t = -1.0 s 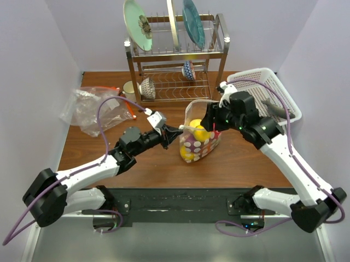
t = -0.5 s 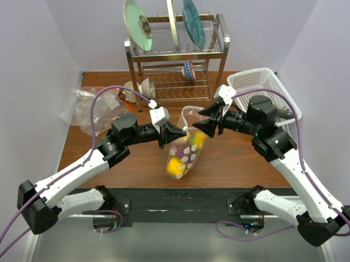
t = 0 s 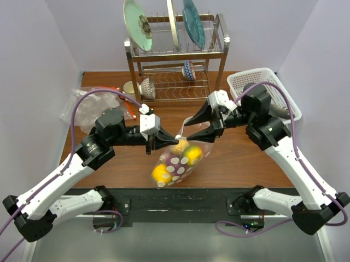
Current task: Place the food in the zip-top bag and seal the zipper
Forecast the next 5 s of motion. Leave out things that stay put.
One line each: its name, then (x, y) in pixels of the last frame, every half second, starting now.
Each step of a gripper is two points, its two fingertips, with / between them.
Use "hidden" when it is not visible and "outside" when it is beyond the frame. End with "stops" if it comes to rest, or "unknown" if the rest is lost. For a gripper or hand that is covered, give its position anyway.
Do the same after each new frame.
polka-dot zip-top bag of toy fruit: (183, 154) (184, 154) (185, 153) (183, 149) (179, 145) (169, 138) (162, 127) (160, 126) (162, 124) (160, 114) (163, 110)
robot's left gripper: (179, 141)/(179, 141) (181, 142)/(181, 142) (182, 139)/(182, 139) (183, 138)/(183, 138) (175, 130)/(175, 130) (157, 110)/(157, 110) (139, 100)/(139, 100) (135, 100)/(135, 100) (137, 100)/(137, 100) (139, 93)/(139, 93) (130, 91)/(146, 90)
robot's right gripper: (187, 138)/(184, 125) (186, 139)/(182, 128) (184, 138)/(181, 129) (183, 134)/(183, 134) (182, 132)/(182, 132) (183, 129)/(183, 129) (190, 131)/(190, 130) (197, 135)/(197, 134) (198, 126)/(199, 126) (192, 103)/(192, 103) (189, 92)/(198, 89)

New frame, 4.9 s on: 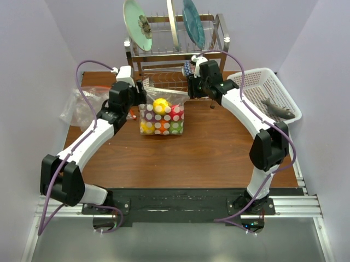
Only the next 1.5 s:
robot's left gripper: (132, 92)/(145, 92) (121, 90)/(141, 91) (117, 109)/(136, 113) (123, 120)/(141, 125)
robot's right gripper: (189, 93)/(197, 91) (203, 88)/(218, 87) (224, 120)/(244, 119) (226, 124)/(246, 123)

